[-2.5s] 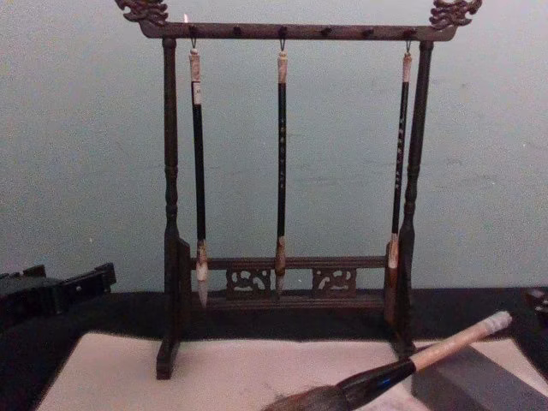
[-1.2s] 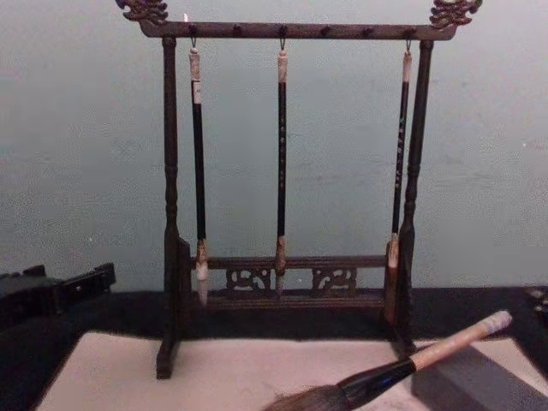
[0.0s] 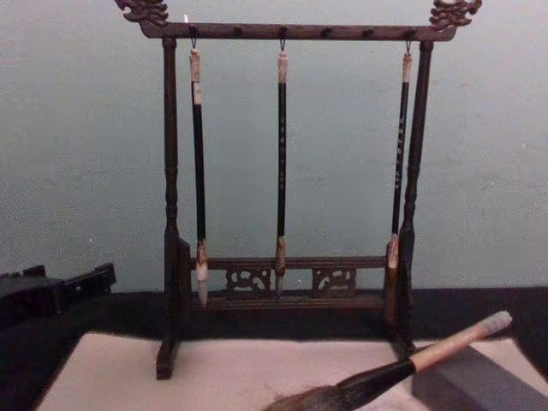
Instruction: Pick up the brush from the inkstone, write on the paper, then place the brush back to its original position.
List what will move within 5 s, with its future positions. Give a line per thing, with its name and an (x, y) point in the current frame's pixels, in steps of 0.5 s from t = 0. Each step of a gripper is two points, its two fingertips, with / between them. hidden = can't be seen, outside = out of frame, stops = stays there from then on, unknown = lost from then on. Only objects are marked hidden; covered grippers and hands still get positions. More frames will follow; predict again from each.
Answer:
right gripper: outside outside outside outside outside outside (512, 367)/(488, 301) (504, 362)/(479, 298) (497, 358)/(471, 296) (495, 351)/(467, 291) (493, 345)/(464, 287)

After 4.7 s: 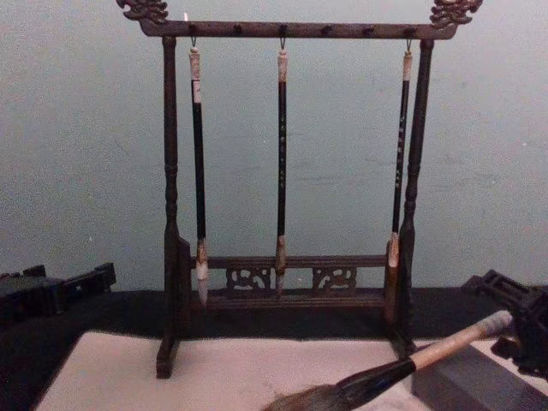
large calligraphy brush: (381, 377) (381, 377) (381, 377) (380, 375) (381, 375) (378, 374) (354, 367) (330, 359) (329, 350) (349, 342) (356, 331)
right gripper: (494, 347)/(465, 287) (492, 344)/(464, 287) (491, 341)/(463, 287) (489, 327)/(474, 298) (491, 320)/(478, 303) (486, 312)/(474, 298) (448, 277)/(447, 272) (407, 244)/(416, 243) (396, 224)/(407, 222) (415, 217)/(425, 216) (414, 191)/(425, 191)

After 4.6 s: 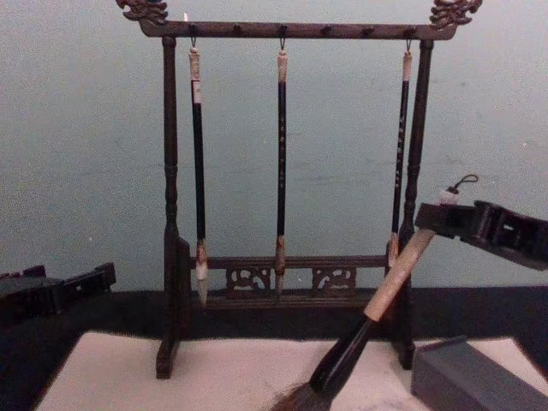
large calligraphy brush: (354, 341) (357, 329) (328, 340) (292, 358) (270, 381) (306, 389) (348, 372) (319, 361) (266, 370) (287, 408) (336, 399)
right gripper: (420, 216)/(430, 216) (413, 184)/(423, 185) (372, 188)/(383, 188) (321, 199)/(334, 200) (291, 219)/(304, 219) (333, 237)/(346, 237) (381, 220)/(393, 221) (351, 200)/(363, 200) (295, 200)/(308, 200) (317, 246)/(330, 246) (371, 241)/(383, 241)

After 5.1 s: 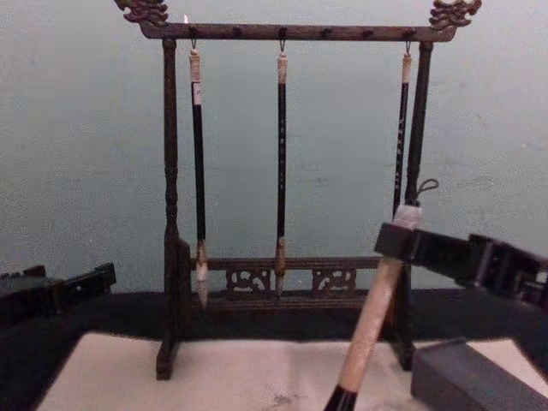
large calligraphy brush: (345, 396) (384, 384) (357, 331) (295, 370) (322, 409) (370, 391) (371, 350) (339, 295) (341, 280) (347, 281) (358, 305)
right gripper: (380, 240)/(393, 240) (420, 232)/(432, 232) (398, 163)/(411, 164) (325, 196)/(338, 197) (353, 255)/(366, 255) (405, 237)/(418, 238) (411, 194)/(423, 196) (385, 133)/(397, 136) (388, 135)/(400, 139) (402, 152)/(413, 156) (416, 185)/(427, 188)

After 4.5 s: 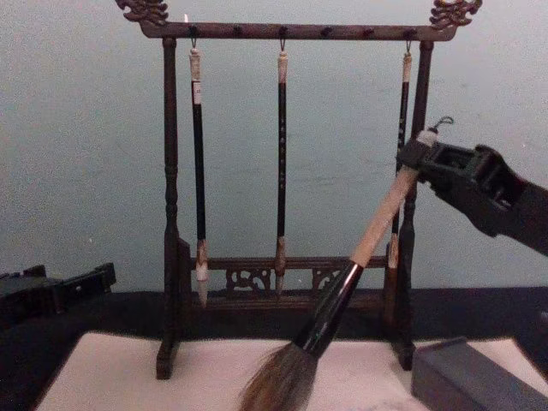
large calligraphy brush: (347, 281) (358, 305) (368, 329) (379, 353) (386, 363) (396, 376) (399, 381) (397, 379) stops
right gripper: (402, 152)/(413, 156) (416, 185)/(427, 188) (431, 218)/(442, 221) (446, 251)/(456, 253) (456, 273)/(466, 275) (473, 297)/(484, 298) (480, 310)/(495, 307) (485, 313)/(519, 299) (489, 315)/(543, 291) (469, 317)/(533, 287) (443, 317)/(515, 284)

